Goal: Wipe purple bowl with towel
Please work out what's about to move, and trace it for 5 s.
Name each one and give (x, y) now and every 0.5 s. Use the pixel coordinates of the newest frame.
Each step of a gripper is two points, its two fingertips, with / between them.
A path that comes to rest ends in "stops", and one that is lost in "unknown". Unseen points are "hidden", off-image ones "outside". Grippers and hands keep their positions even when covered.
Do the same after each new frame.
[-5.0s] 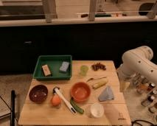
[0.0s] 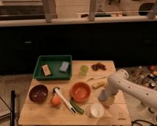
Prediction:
blue-gray towel: (107, 94) (107, 94) (107, 94) (107, 94) (107, 94) (107, 95) (105, 94) (105, 95) (105, 95) (105, 96) (104, 97)
robot's right gripper: (110, 104)/(105, 89) (110, 104)/(105, 89) (110, 103)/(105, 90) (110, 98)/(108, 95) (111, 100)/(108, 93) (113, 104)/(107, 88) (112, 103)/(106, 87) (112, 102)/(106, 87) (110, 99)/(107, 91) (109, 96)/(108, 95) (109, 96)/(108, 95)

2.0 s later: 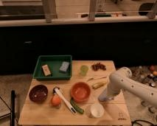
blue-gray towel: (107, 94) (107, 95) (105, 94) (105, 95) (105, 95) (105, 96) (104, 97) (100, 97) (95, 97) (90, 97) (86, 97)
robot's right gripper: (111, 100)/(108, 93) (113, 104)/(107, 88) (112, 103)/(106, 87) (112, 102)/(106, 87) (110, 99)/(107, 91) (109, 96)/(108, 95) (109, 96)/(108, 95) (109, 95)/(108, 94) (107, 93)/(107, 92) (105, 92)/(104, 90) (101, 90)/(99, 88)

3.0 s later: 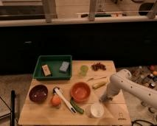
blue-gray towel: (104, 97) (100, 97) (95, 97) (90, 97) (86, 97) (81, 97) (76, 97) (71, 97) (67, 97) (62, 97) (57, 97)
robot's right gripper: (109, 96)/(108, 95) (109, 95)/(108, 94) (107, 93)/(107, 92) (105, 92)/(104, 90) (101, 90)/(99, 88) (95, 89)/(94, 88) (88, 90)/(87, 89) (81, 90)/(80, 89) (73, 91)/(72, 90) (65, 93)/(64, 92) (61, 94)/(60, 93)

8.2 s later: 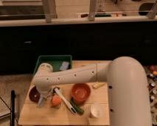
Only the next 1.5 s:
blue-gray towel: (42, 101) (42, 100) (42, 97) (40, 95)
robot's right gripper: (44, 97)/(43, 97) (44, 97)/(43, 96) (43, 94)/(42, 93) (41, 91)/(40, 90)

